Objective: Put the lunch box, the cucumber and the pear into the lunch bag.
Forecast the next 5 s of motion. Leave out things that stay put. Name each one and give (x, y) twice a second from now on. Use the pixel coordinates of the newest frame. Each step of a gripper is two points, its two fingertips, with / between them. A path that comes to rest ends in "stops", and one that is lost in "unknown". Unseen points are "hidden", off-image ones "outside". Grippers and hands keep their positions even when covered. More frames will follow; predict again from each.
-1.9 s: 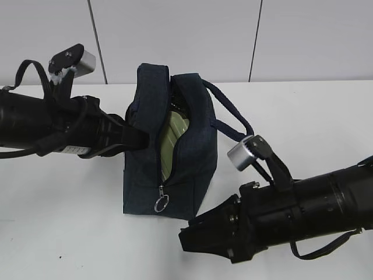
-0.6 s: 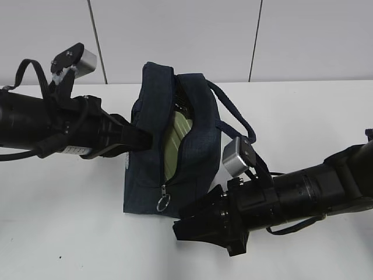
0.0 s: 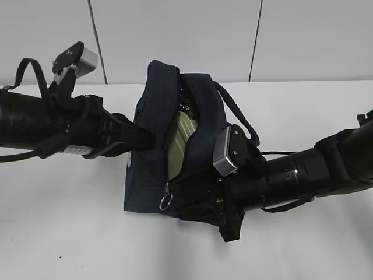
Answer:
navy lunch bag: (176, 141) (179, 141) (182, 141) (180, 142) (176, 143) (172, 143) (172, 143) (173, 144) (174, 145) (173, 149) (171, 153)
green lunch box: (178, 146) (181, 145) (185, 145) (183, 146) (180, 147) (174, 148) (174, 148) hidden hidden hidden hidden
robot's left gripper: (155, 140)/(155, 140) (160, 132)/(160, 132) (174, 147)/(174, 147) (175, 147)/(175, 147) (168, 148)/(169, 147) (146, 137)/(160, 133) (146, 149)/(159, 152) (154, 157)/(169, 162) (156, 161)/(157, 161) (154, 175)/(154, 175) (152, 188)/(152, 188)
robot's right gripper: (179, 214)/(182, 198) (176, 211)/(181, 190) (177, 209)/(183, 190) (180, 199)/(181, 199) (180, 208)/(180, 208) (179, 187)/(179, 187) (173, 149)/(173, 149) (167, 118)/(167, 118) (169, 95)/(169, 95) (170, 74)/(171, 74) (168, 61)/(168, 61)

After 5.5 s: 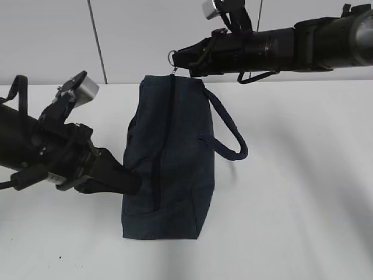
navy lunch bag: (170, 157) (167, 154) (163, 149) (161, 141) (149, 138) (149, 138) (149, 138) (149, 138) (149, 139) (149, 136) (140, 125)
robot's left gripper: (138, 190)/(138, 190) (134, 164)/(138, 164) (117, 85)/(132, 74) (132, 87)/(144, 76) (103, 106)/(116, 100) (76, 36)/(88, 30) (130, 61)/(142, 57) (146, 77)/(155, 75) (154, 79)/(156, 79) (153, 73)/(155, 73) (151, 59)/(152, 59)
robot's right gripper: (179, 58)/(179, 58) (185, 61)/(185, 61) (183, 62)/(183, 62) (184, 62)/(185, 62) (189, 59)/(189, 59) (189, 59)/(189, 59) (189, 59)/(189, 59) (189, 59)/(189, 59) (194, 59)/(194, 59) (206, 60)/(206, 60) (205, 76)/(205, 76)

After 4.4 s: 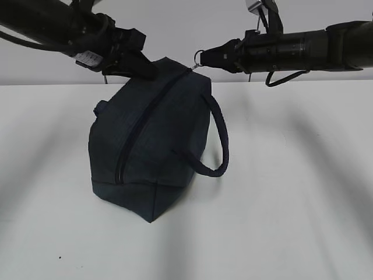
navy lunch bag: (151, 139) (139, 126) (147, 126) (156, 132) (153, 133) (149, 133) stops
robot's left gripper: (155, 75)/(156, 75) (150, 61)/(151, 61) (164, 62)/(165, 62) (168, 71)/(170, 70) (142, 46)/(158, 39) (56, 10)/(76, 8) outside outside stops
robot's right gripper: (205, 58)/(205, 58) (205, 76)/(206, 76) (206, 77)/(207, 77) (220, 70)/(233, 66) (260, 60)/(278, 55) (321, 74)/(343, 68) outside outside stops

